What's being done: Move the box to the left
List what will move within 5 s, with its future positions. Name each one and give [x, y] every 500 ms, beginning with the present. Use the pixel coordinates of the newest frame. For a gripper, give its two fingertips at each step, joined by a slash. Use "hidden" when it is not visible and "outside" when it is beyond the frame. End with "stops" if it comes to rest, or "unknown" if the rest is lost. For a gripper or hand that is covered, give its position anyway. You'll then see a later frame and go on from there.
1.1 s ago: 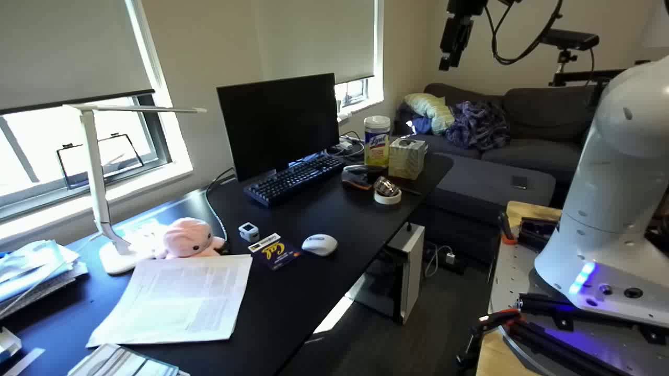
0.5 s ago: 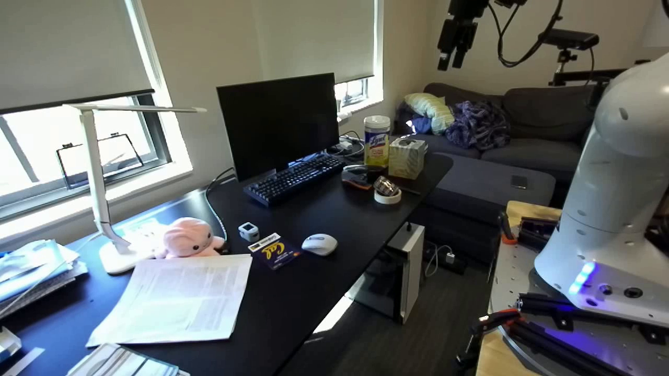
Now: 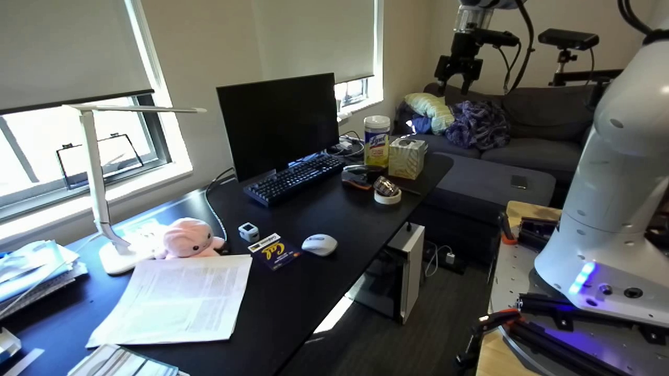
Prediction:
yellow patterned tissue box: [408, 158] [408, 158] [408, 158] [408, 158] [407, 158] [405, 158] [404, 146] [403, 124] [389, 121] [375, 117] [360, 118]
gripper: [463, 95]/[442, 95] [441, 109]/[417, 107] [434, 117]/[409, 114] [432, 139]/[408, 138] [428, 142]/[406, 141] [421, 152]/[405, 151] [420, 141]/[415, 141] [428, 117]/[427, 117] [405, 108]/[404, 108] [404, 108]/[402, 108] [359, 108]/[357, 109]

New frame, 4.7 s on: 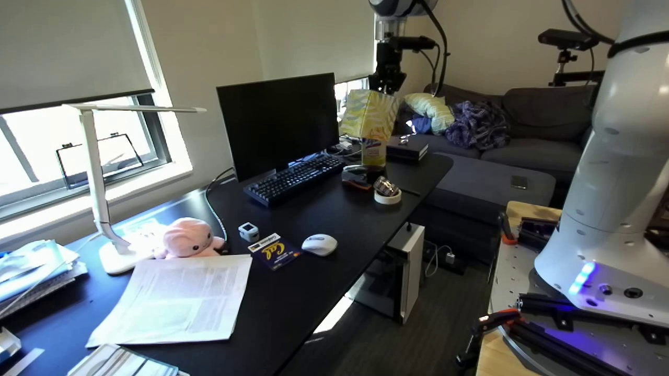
yellow patterned tissue box: [369, 116] [351, 121] [333, 125] [296, 154] [259, 183] [238, 218] [210, 268] [201, 282] stops
gripper: [387, 106]/[386, 106] [344, 111]/[343, 112] [349, 111]/[347, 112] [300, 136]/[299, 137] [262, 157]/[261, 159] [247, 186]/[246, 188] [224, 231]/[223, 233] [215, 249]/[214, 252] [209, 240]/[200, 253] [192, 185]/[167, 212] [234, 117]/[206, 142]

